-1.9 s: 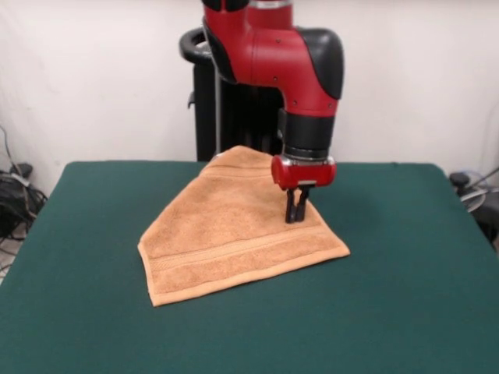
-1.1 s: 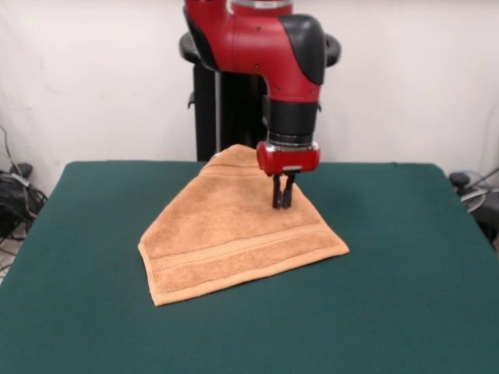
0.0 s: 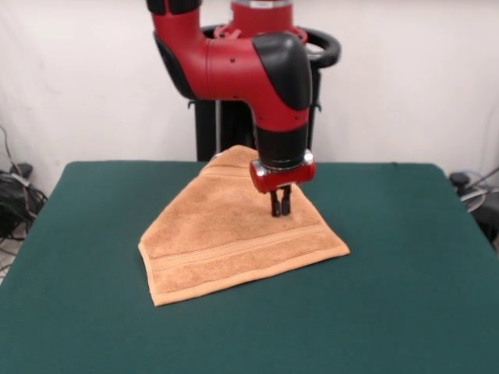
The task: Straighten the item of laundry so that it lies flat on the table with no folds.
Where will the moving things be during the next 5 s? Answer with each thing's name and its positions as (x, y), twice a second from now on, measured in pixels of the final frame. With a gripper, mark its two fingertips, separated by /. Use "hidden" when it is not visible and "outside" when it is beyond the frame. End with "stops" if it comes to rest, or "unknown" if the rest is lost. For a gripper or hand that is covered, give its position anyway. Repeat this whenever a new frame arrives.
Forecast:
orange towel: (239, 228) (239, 228) (240, 229) (240, 230) (240, 230) (240, 230) (243, 234) (251, 247) (264, 267) (269, 275) (273, 281)
gripper: (286, 212)/(286, 212) (286, 213)/(286, 213) (288, 214)/(288, 214) (288, 214)/(288, 214) (288, 215)/(288, 215) (288, 215)/(288, 215) (292, 219)/(292, 219) (307, 237)/(307, 237) (332, 275)/(332, 275) (340, 288)/(340, 288) (343, 293)/(343, 293)

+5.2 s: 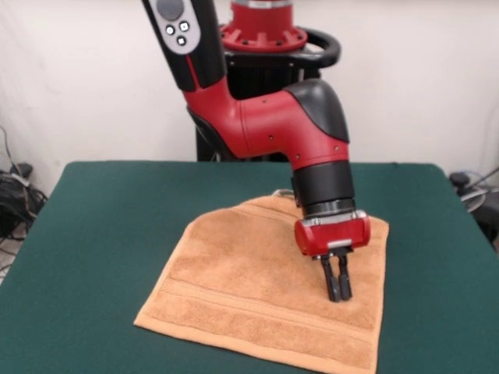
orange towel: (274, 283) (278, 287) (281, 290) (283, 293) (288, 299) (293, 303) stops
gripper: (347, 296)/(347, 296) (352, 305)/(352, 305) (357, 311)/(357, 311) (357, 317)/(357, 317) (366, 332)/(366, 332) (372, 343)/(372, 343) (373, 349)/(373, 349) (373, 348)/(373, 348) (339, 291)/(339, 291) (293, 220)/(293, 220) (289, 196)/(289, 196)

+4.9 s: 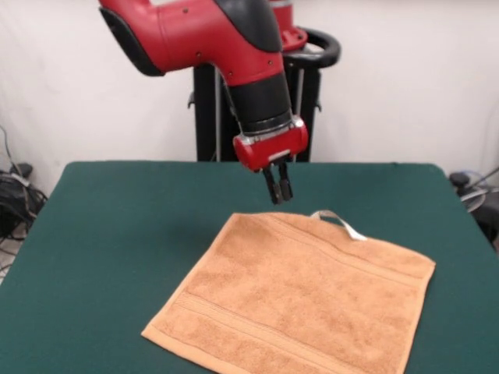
gripper: (289, 199)/(289, 199) (287, 180)/(287, 180) (279, 171)/(279, 171) (274, 182)/(274, 182) (261, 182)/(261, 182) (233, 174)/(233, 174) (209, 176)/(209, 176) (169, 170)/(169, 170) (173, 183)/(173, 183) (195, 190)/(195, 190) (207, 193)/(207, 193)

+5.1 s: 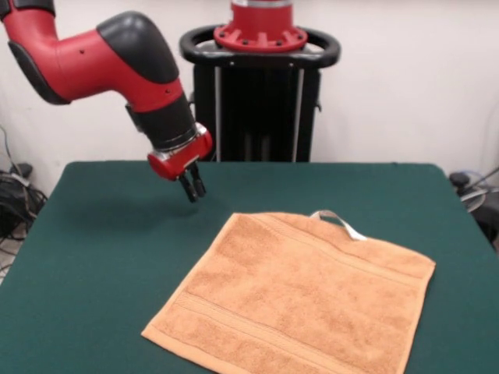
gripper: (206, 194)/(206, 194) (208, 200)/(208, 200) (214, 205)/(214, 205) (223, 208)/(223, 208) (218, 213)/(218, 213) (211, 219)/(211, 219) (213, 223)/(213, 223) (225, 229)/(225, 229) (233, 233)/(233, 233) stops

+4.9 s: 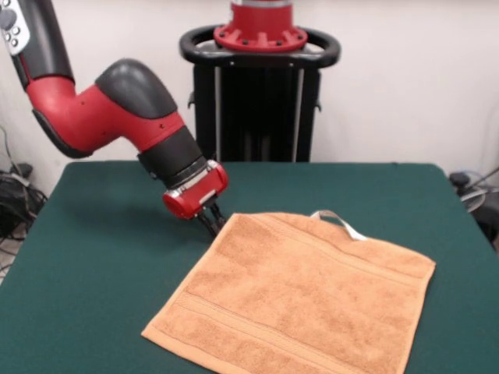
orange towel: (295, 305) (295, 305) (295, 305) (295, 305) (296, 304) (300, 303) (312, 302) (314, 300) stops
gripper: (234, 233)/(234, 233) (236, 232)/(236, 232) (236, 232)/(236, 232) (240, 233)/(240, 233) (255, 233)/(255, 233) (268, 228)/(268, 228) (294, 222)/(294, 222) (307, 220)/(307, 220) (318, 219)/(318, 219) stops

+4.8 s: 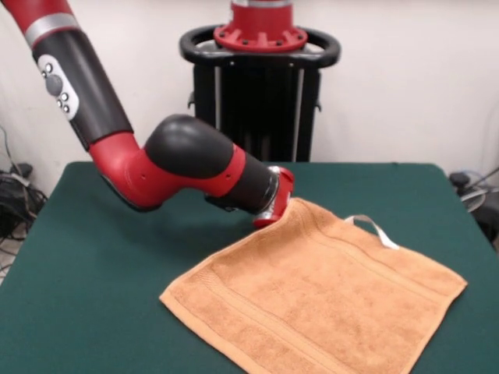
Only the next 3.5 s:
gripper: (320, 218)/(320, 218) (315, 216)/(315, 216) (308, 213)/(308, 213) (327, 193)/(327, 193) (353, 153)/(353, 153) (365, 140)/(365, 140) (363, 136)/(363, 136) (355, 135)/(355, 135)

